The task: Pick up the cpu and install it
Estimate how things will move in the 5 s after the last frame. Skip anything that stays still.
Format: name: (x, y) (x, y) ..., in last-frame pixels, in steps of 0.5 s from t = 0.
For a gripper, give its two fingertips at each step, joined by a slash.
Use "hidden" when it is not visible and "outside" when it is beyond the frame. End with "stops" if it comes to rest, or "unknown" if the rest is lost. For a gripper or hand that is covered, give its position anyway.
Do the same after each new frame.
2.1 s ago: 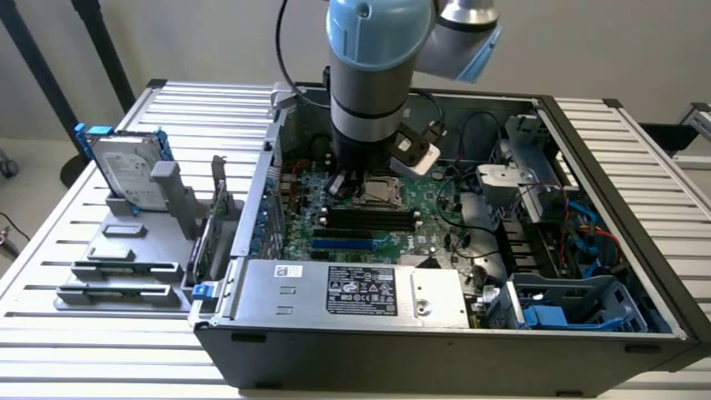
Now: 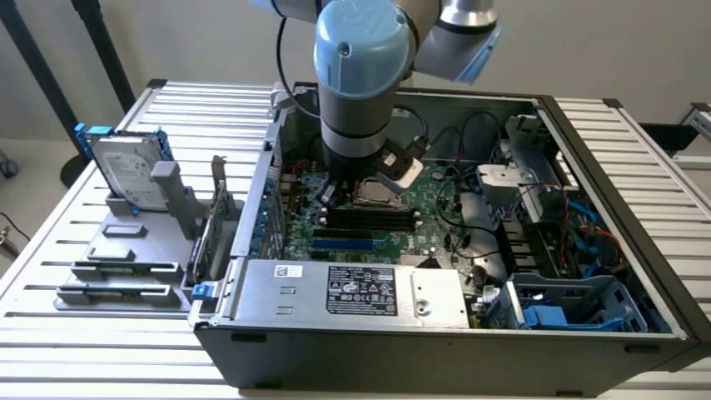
gripper: (350, 197)/(351, 197) (349, 199)/(349, 199) (348, 200)/(349, 199) (348, 201)/(348, 201) (348, 203)/(348, 203) (348, 204)/(348, 204) (348, 200)/(348, 200) (348, 191)/(348, 190) (348, 183)/(348, 183) stops

